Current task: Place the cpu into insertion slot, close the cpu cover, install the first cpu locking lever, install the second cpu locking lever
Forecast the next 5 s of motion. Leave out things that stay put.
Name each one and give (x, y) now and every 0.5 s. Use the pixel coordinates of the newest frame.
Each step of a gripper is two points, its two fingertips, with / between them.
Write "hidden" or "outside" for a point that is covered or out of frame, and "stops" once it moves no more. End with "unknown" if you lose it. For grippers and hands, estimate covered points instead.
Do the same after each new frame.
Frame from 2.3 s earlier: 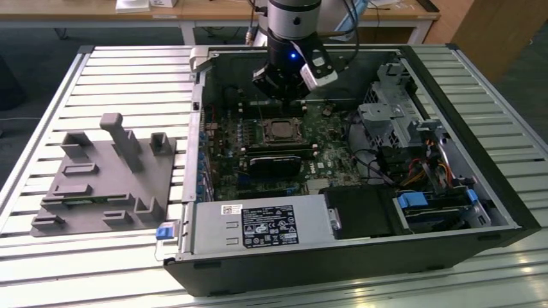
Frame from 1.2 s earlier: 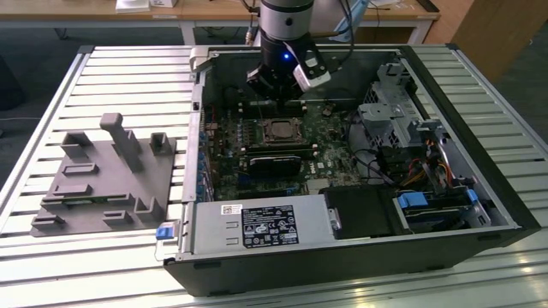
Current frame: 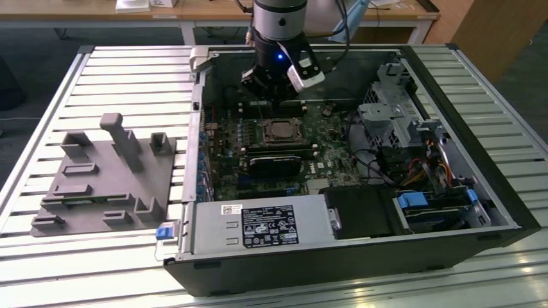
gripper: (275, 117)/(275, 117) (275, 117)/(274, 117) (273, 117)/(273, 117) (270, 117)/(270, 117) (266, 118)/(266, 118) (261, 117)/(261, 117) (257, 116)/(256, 116) (254, 114)/(254, 114) (252, 111)/(252, 111) stops

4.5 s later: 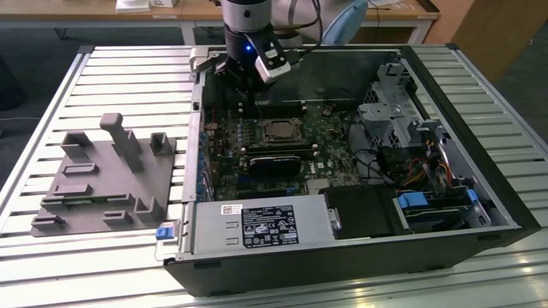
metal CPU locking lever: (260, 110) (264, 110) (268, 111) (272, 112) (276, 113) stops
gripper: (252, 109)/(252, 109) (253, 108)/(253, 108) (257, 107)/(257, 107) (263, 107)/(263, 107) (267, 107)/(267, 107) (267, 106)/(267, 106) (267, 105)/(267, 105) (269, 107)/(269, 107) (272, 108)/(272, 108) stops

